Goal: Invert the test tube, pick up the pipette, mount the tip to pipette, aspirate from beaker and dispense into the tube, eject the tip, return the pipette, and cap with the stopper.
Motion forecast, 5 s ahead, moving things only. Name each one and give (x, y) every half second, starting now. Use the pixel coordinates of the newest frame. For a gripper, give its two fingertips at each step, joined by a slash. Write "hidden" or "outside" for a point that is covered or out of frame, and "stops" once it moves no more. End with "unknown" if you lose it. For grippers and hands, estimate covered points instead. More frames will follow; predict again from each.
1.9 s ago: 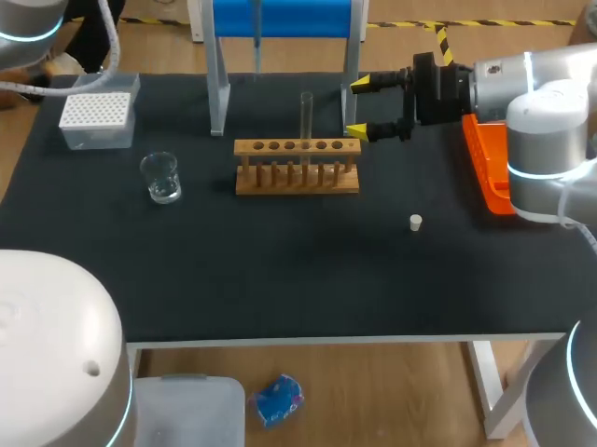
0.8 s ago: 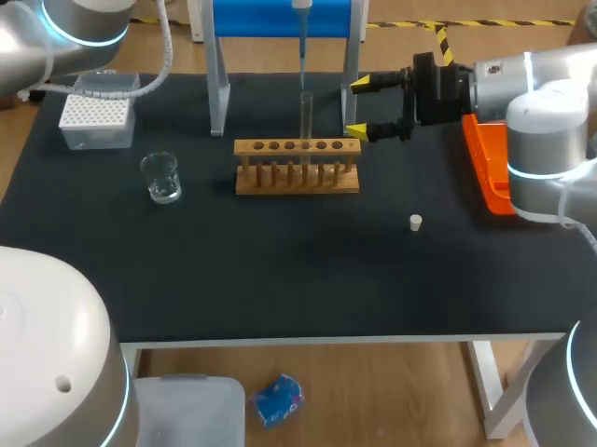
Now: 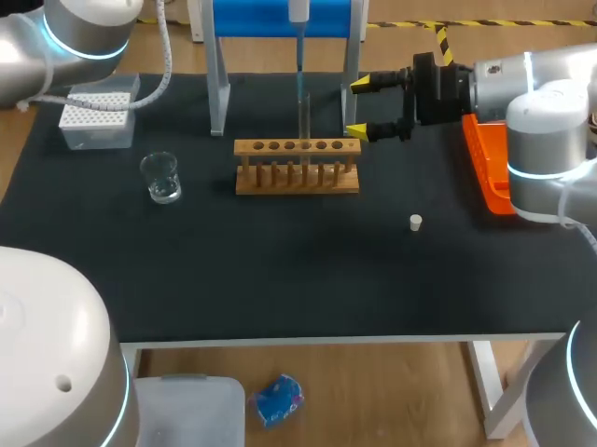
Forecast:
white and blue pipette with tip: (299, 8) (307, 7) (309, 11) (307, 16) (307, 21) (308, 26) (307, 30) (306, 32) stops
robot's left gripper: outside outside outside outside outside outside outside/(319, 0) outside/(316, 2) stops

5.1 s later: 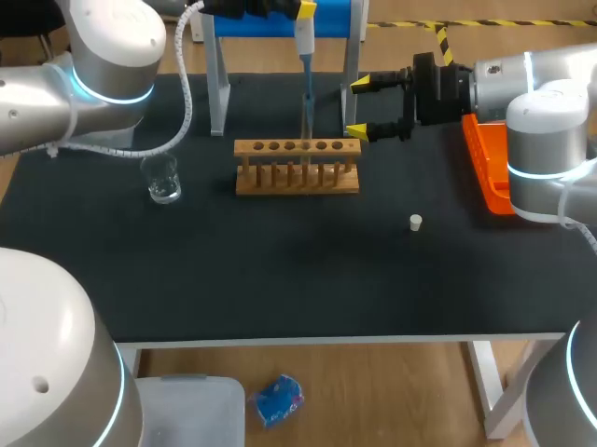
robot's right gripper: (344, 129)/(347, 92) (344, 129)/(347, 92) (344, 129)/(347, 92) (374, 45)/(381, 3) outside outside outside outside outside outside outside

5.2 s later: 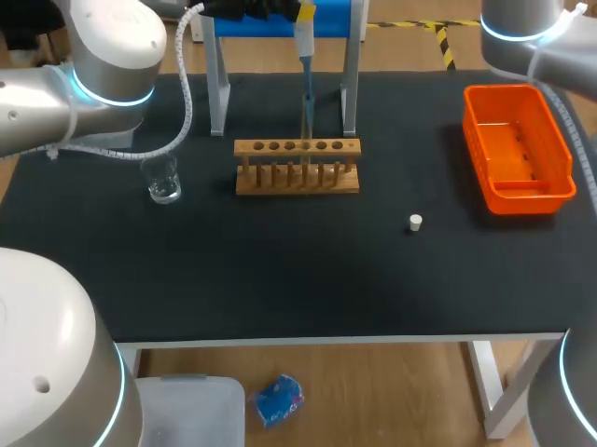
robot's right gripper: outside outside outside outside outside outside (392, 76)/(390, 41) (361, 125)/(358, 93) (337, 122)/(334, 91) stops

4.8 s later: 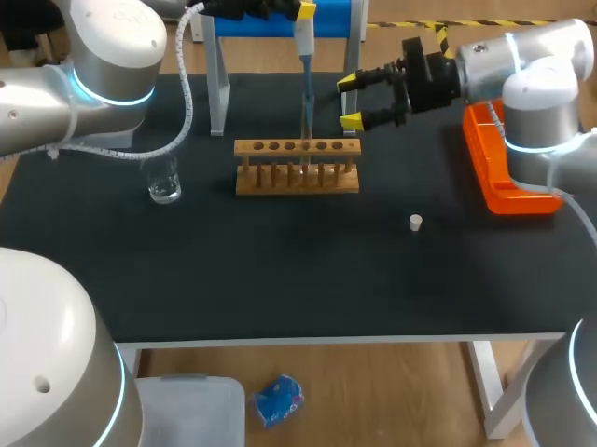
white and blue pipette with tip: (305, 36) (307, 29) (308, 23) (309, 17) (307, 9) (296, 5) (237, 47) (255, 104) (285, 115) (289, 114) (292, 114)
robot's left gripper: (308, 2)/(314, 7) outside outside outside outside outside (244, 7)/(250, 15) (262, 69)/(266, 79) (293, 83)/(295, 93) (302, 83)/(305, 93) (302, 82)/(304, 92)
robot's right gripper: (338, 121)/(334, 91) (338, 121)/(334, 91) (337, 122)/(334, 91) (338, 122)/(334, 91) (338, 122)/(335, 91) (338, 122)/(335, 91) (338, 122)/(334, 91) (338, 122)/(335, 91) (338, 122)/(335, 91) (338, 122)/(334, 91) (376, 138)/(365, 105)

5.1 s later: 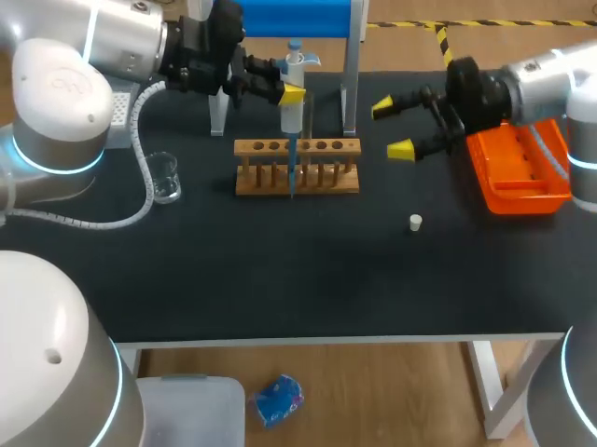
robot's right gripper: (383, 150)/(369, 117) (347, 162)/(332, 125) (310, 148)/(296, 113) (293, 132)/(279, 99) (283, 130)/(271, 98) (279, 135)/(272, 101) (275, 135)/(270, 100) (273, 132)/(270, 97) (273, 129)/(272, 105) (272, 122)/(272, 112) (274, 123)/(273, 113)

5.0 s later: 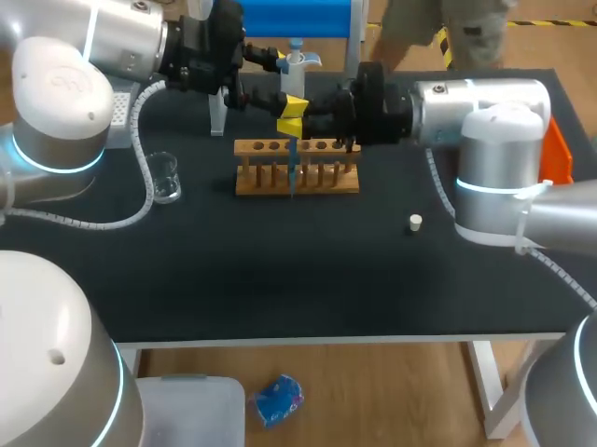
white and blue pipette with tip: (294, 114) (328, 109) (390, 97) (462, 80) (524, 84) (551, 93) (555, 99) stops
robot's left gripper: (299, 71)/(307, 103) (299, 69)/(307, 105) (299, 69)/(307, 105) (299, 69)/(307, 105) (299, 69)/(307, 105) (299, 69)/(307, 105) (299, 69)/(307, 105) (299, 69)/(307, 105) (299, 69)/(307, 105) (299, 69)/(307, 105) (310, 65)/(318, 101)
robot's right gripper: (274, 123)/(273, 113) (311, 120)/(309, 110) (374, 103)/(372, 92) (443, 89)/(441, 78) (504, 93)/(504, 83) (530, 101)/(530, 91) (536, 105)/(536, 96) stops

